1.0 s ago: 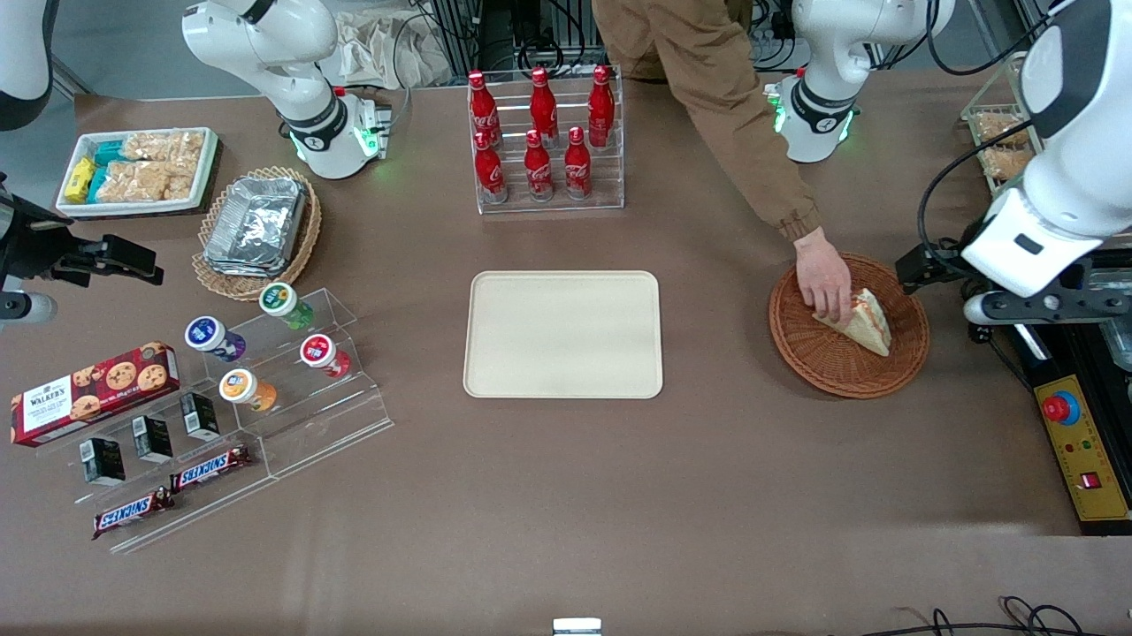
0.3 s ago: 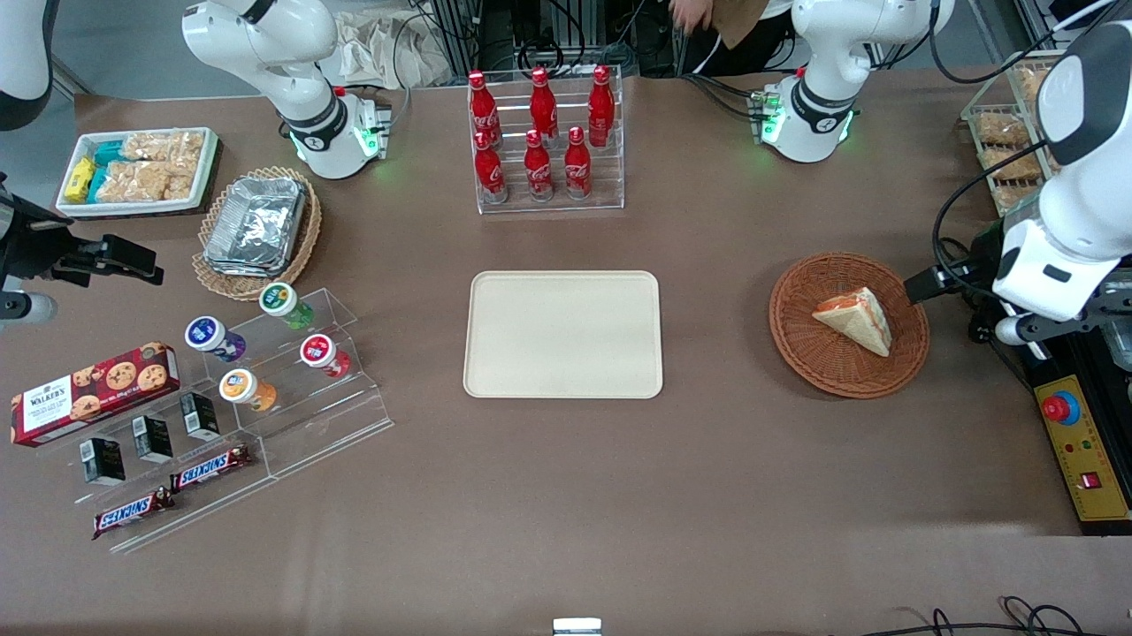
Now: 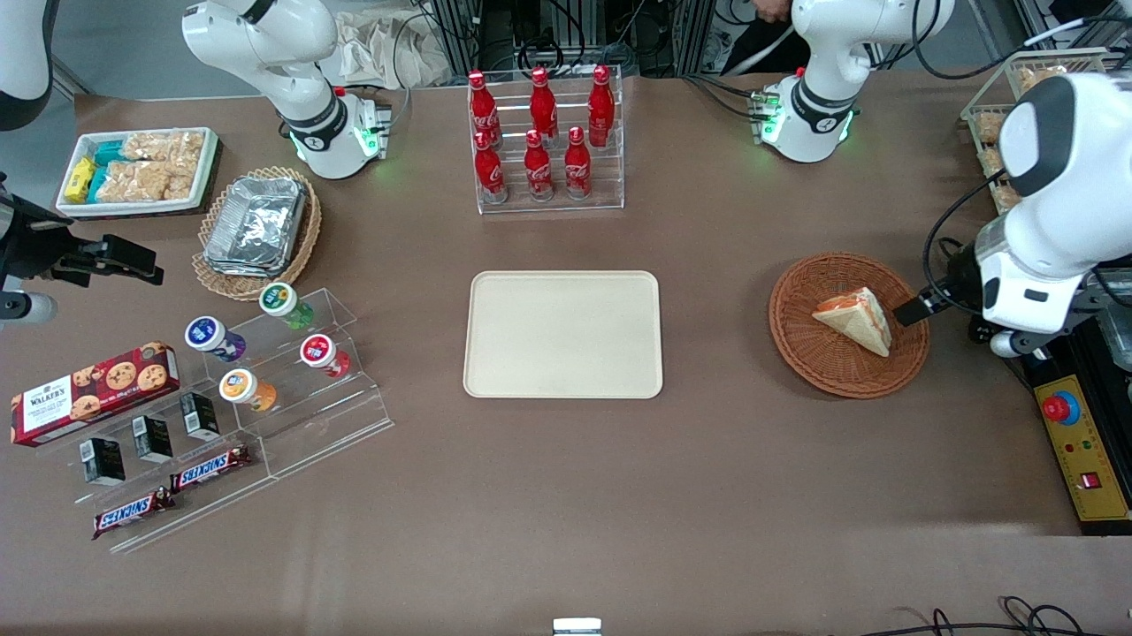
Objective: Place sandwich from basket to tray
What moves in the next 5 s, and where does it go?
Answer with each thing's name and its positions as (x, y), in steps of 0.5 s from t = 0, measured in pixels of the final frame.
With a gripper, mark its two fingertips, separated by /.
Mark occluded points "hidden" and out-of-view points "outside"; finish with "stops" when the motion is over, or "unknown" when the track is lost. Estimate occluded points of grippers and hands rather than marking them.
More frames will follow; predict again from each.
triangular sandwich: (856, 320) (856, 320) (856, 320) (856, 320) (856, 320) (870, 321) (910, 296) (784, 316) (694, 334) (659, 347) (633, 357)
gripper: (899, 319)/(949, 289) (870, 326)/(899, 288) (869, 324)/(891, 288) (860, 328)/(877, 292) (840, 331)/(852, 304) (851, 322)/(860, 308) (900, 278)/(913, 270) (771, 269)/(785, 267) (662, 311)/(674, 310) (623, 337)/(634, 336) (620, 337)/(640, 336)

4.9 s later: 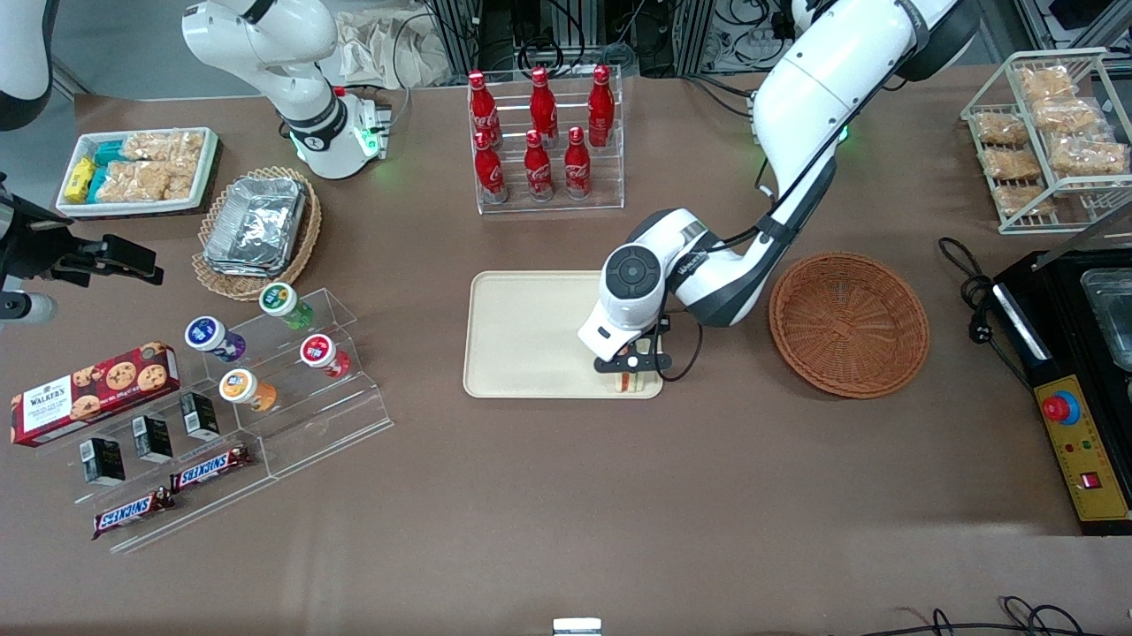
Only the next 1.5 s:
gripper: (622, 337)/(634, 336) (609, 342)/(653, 338) (660, 344)/(716, 330) (851, 283)/(923, 278)

